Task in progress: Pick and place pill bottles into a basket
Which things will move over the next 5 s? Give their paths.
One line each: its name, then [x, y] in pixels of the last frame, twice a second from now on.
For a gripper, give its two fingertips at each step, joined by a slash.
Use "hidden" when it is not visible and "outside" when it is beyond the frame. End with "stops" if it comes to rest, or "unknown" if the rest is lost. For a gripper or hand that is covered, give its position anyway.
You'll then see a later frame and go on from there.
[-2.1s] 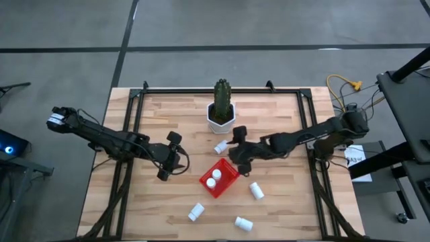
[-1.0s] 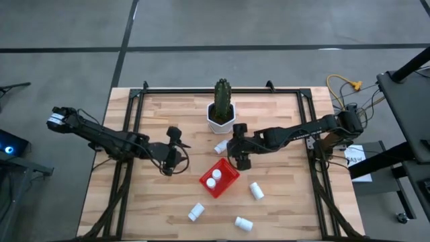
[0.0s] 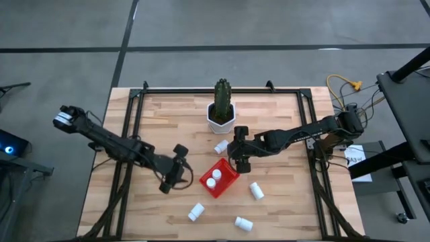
robot's left gripper: [193, 171]/[188, 181] [193, 187]/[190, 197] [199, 196]/[199, 206] [195, 194]/[197, 204] [193, 202]/[196, 212] [193, 206]/[196, 215] [193, 208]/[197, 217] [192, 206]/[196, 215] [190, 212]/[186, 222] [195, 200]/[187, 203] [203, 201]/[195, 199]
robot's right gripper: [230, 155]/[230, 145] [232, 155]/[231, 145] [232, 155]/[231, 145] [233, 154]/[231, 144] [233, 154]/[232, 144] [234, 151]/[233, 141] [237, 150]/[237, 141] stops

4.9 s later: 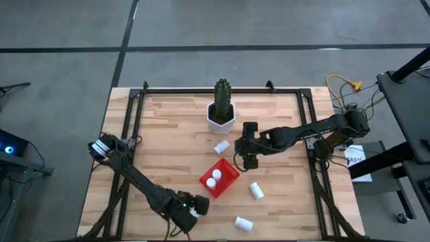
white pill bottle: [196, 212] [196, 212] [196, 212] [196, 211] [196, 211] [196, 211] [195, 210] [196, 210] [197, 209] [194, 199] [188, 176]
robot's left gripper: [202, 200]/[194, 198] [208, 208]/[201, 204] [211, 211]/[203, 207] [201, 212]/[194, 207] [200, 216]/[194, 210] [201, 214]/[194, 209] [200, 213]/[194, 208] [200, 213]/[193, 208] [202, 212]/[197, 209] [203, 195]/[198, 197] [188, 163]/[184, 169]

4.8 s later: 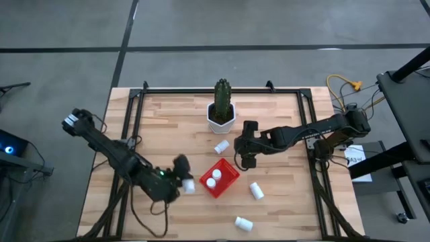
white pill bottle: [188, 185] [187, 162] [190, 158] [190, 158] [190, 161] [191, 163] [192, 162] [193, 161] [194, 162] [194, 165] [194, 167]
robot's left gripper: [193, 178]/[189, 183] [190, 155]/[187, 162] [191, 151]/[188, 158] [190, 153]/[187, 159] [190, 155]/[186, 162] [190, 156]/[186, 163] [190, 157]/[186, 163] [190, 156]/[187, 162] [192, 159]/[188, 166] stops
robot's right gripper: [237, 148]/[238, 139] [225, 146]/[225, 136] [218, 153]/[216, 145] [205, 162]/[201, 158] [199, 167]/[195, 162] [199, 170]/[195, 165] [197, 168]/[193, 162] stops

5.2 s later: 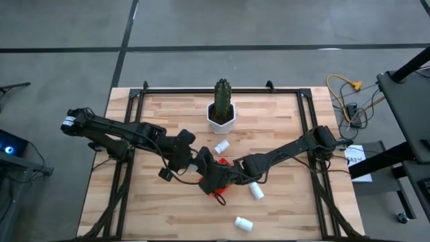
white pill bottle: [194, 167] [194, 168] [195, 168] [194, 162] [205, 143] [214, 147] [222, 157] [223, 162] [222, 167] [221, 169] hidden
robot's left gripper: [192, 159]/[188, 166] [192, 159]/[188, 166] [193, 157]/[188, 168] [185, 154]/[179, 167] [174, 142]/[169, 157] stops
robot's right gripper: [194, 168]/[190, 161] [194, 167]/[191, 163] [194, 167]/[191, 162] [197, 165]/[194, 160] [205, 144]/[205, 137] [218, 151]/[219, 144] [224, 158]/[225, 152] [225, 165]/[226, 159] [223, 169]/[224, 163] stops

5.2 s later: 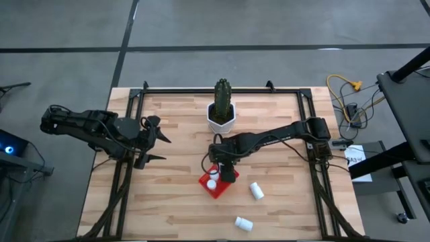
robot's left gripper: [171, 142]/[166, 157] [171, 143]/[166, 157] [171, 142]/[166, 157] [170, 143]/[166, 157] [170, 143]/[166, 157] [170, 143]/[166, 157] [177, 142]/[174, 157] [170, 139]/[167, 154] [164, 136]/[161, 151] stops
robot's right gripper: [222, 169]/[222, 163] [222, 170]/[222, 162] [221, 170]/[221, 163] [220, 171]/[221, 163] [220, 171]/[221, 162] [220, 162]/[220, 152] [223, 150]/[221, 140] stops

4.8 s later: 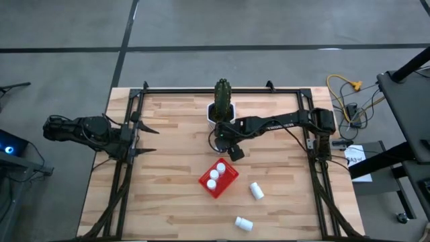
robot's right gripper: [224, 148]/[221, 140] [224, 149]/[221, 141] [224, 150]/[221, 142] [229, 156]/[225, 148] [228, 154]/[224, 146] [229, 155]/[224, 148] [230, 153]/[224, 146] [228, 152]/[222, 146] [225, 150]/[220, 143] [227, 147]/[221, 140] [227, 143]/[221, 136]

